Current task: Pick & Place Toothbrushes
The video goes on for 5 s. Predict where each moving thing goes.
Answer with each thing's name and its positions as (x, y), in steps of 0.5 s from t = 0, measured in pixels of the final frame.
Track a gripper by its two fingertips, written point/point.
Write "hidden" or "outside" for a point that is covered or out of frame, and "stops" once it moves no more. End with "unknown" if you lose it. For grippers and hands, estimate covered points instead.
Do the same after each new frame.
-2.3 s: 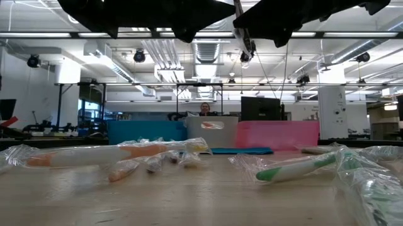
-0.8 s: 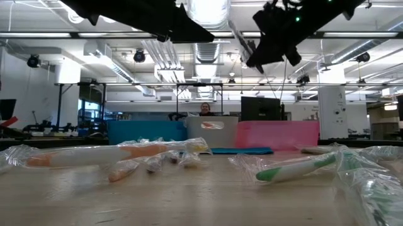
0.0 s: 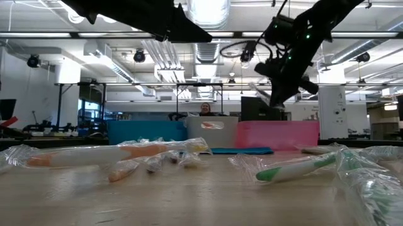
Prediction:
wrapped toothbrush: (267, 96) (269, 114) hidden hidden hidden hidden hidden hidden hidden hidden hidden
robot's left gripper: (205, 40)/(208, 39) (205, 42)/(207, 41) (204, 45)/(206, 45) (204, 44)/(206, 44) (204, 45)/(206, 45) (204, 45)/(206, 45) (204, 45)/(206, 45) (204, 45)/(206, 45) (197, 61)/(198, 61) (196, 52)/(196, 49) (183, 51)/(181, 46)
robot's right gripper: (272, 107)/(273, 107) (280, 126)/(281, 126) (285, 141)/(286, 141) (280, 140)/(287, 139) (256, 124)/(264, 125) (246, 121)/(246, 121) (247, 127)/(247, 127) (259, 137)/(260, 137) (255, 109)/(255, 109) (252, 72)/(252, 72) (269, 60)/(269, 60)

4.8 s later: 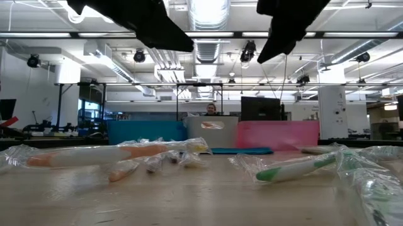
robot's left gripper: (190, 49)/(190, 44) (181, 51)/(179, 46) (181, 52)/(179, 47) (180, 53)/(179, 47) (175, 60)/(174, 55) (175, 61)/(173, 56) (178, 57)/(177, 52) stops
robot's right gripper: (259, 63)/(259, 63) (295, 59)/(295, 59) (333, 68)/(332, 68) (366, 70)/(365, 71) (381, 83)/(381, 83) (367, 64)/(367, 64) (372, 60)/(372, 60) outside outside outside outside

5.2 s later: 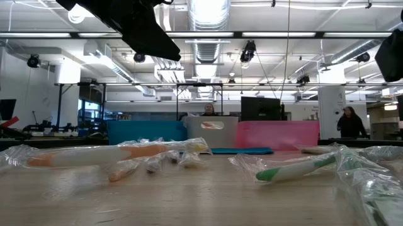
wrapped green toothbrush: hidden hidden hidden (378, 85) (313, 20) (262, 4) hidden hidden hidden (233, 3) (207, 12)
robot's left gripper: (177, 58)/(176, 52) (177, 58)/(176, 52) (177, 58)/(176, 52) (177, 58)/(176, 52) (176, 58)/(176, 44) (187, 44)/(186, 14) (208, 15)/outside (239, 12)/outside (245, 8)/outside outside (217, 17)/(217, 14)
robot's right gripper: outside outside outside outside (284, 17)/(283, 16) (251, 4)/(250, 2) (250, 5)/(249, 3) outside outside (249, 1)/outside outside

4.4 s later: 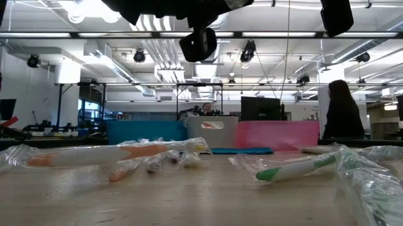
wrapped green toothbrush: (238, 2) (212, 10) (186, 25) (163, 63) (154, 87) (155, 113) hidden hidden hidden hidden hidden
robot's left gripper: outside (227, 9)/(227, 5) (174, 44)/(175, 43) (156, 73)/(157, 72) (148, 93)/(150, 93) (152, 121)/(153, 120) (156, 136)/(158, 136) (153, 137)/(160, 135) (162, 120)/(171, 115) (164, 81)/(171, 74) (162, 57)/(166, 52)
robot's right gripper: outside outside (260, 1)/outside (251, 41)/(250, 39) (278, 62)/(277, 62) (294, 59)/(294, 59) (297, 63)/(297, 63) (297, 63)/(297, 63) (297, 63)/(297, 63) (297, 63)/(297, 63) (294, 57)/(294, 57)

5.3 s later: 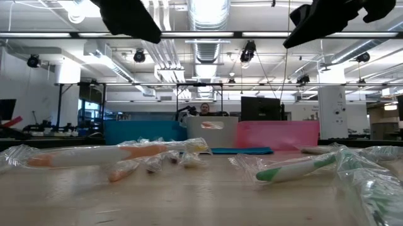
wrapped orange toothbrush: (115, 154) (115, 154) (115, 154) (115, 154) (117, 155) (118, 156) (122, 156) (137, 126) (156, 63) (167, 30) (170, 23)
wrapped orange toothbrush: (131, 164) (131, 164) (131, 164) (131, 164) (133, 164) (135, 164) (137, 164) (140, 164) stops
robot's left gripper: (158, 42)/(159, 36) (136, 61)/(133, 53) (136, 84)/(131, 74) (130, 123)/(127, 117) (127, 144)/(129, 138) (127, 137)/(132, 126) (127, 161)/(133, 155) (134, 143)/(135, 141) (153, 63)/(154, 60) (182, 14)/(182, 11) (189, 1)/outside
robot's right gripper: (285, 47)/(285, 47) (283, 63)/(283, 63) (278, 52)/(278, 52) (278, 51)/(278, 51) (280, 54)/(280, 54) (284, 58)/(283, 58) (284, 58)/(283, 58) (284, 58)/(283, 58) (289, 62)/(288, 62) (285, 76)/(285, 76) (257, 42)/(256, 43)

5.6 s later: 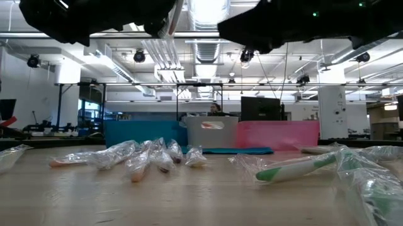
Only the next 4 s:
wrapped orange toothbrush: (174, 14) (174, 12) (177, 6) (187, 5) (201, 12) (229, 30) (219, 63) (212, 82) (213, 85)
robot's left gripper: outside outside outside outside outside (176, 26)/(179, 21) (174, 35)/(177, 28) (173, 43)/(176, 36) (173, 44)/(176, 36)
robot's right gripper: (218, 29)/(220, 36) (183, 6)/(190, 17) outside/(184, 1) outside (183, 10)/(185, 11) (232, 50)/(234, 51) (227, 77)/(228, 78) (223, 92)/(224, 92) (225, 97)/(227, 97)

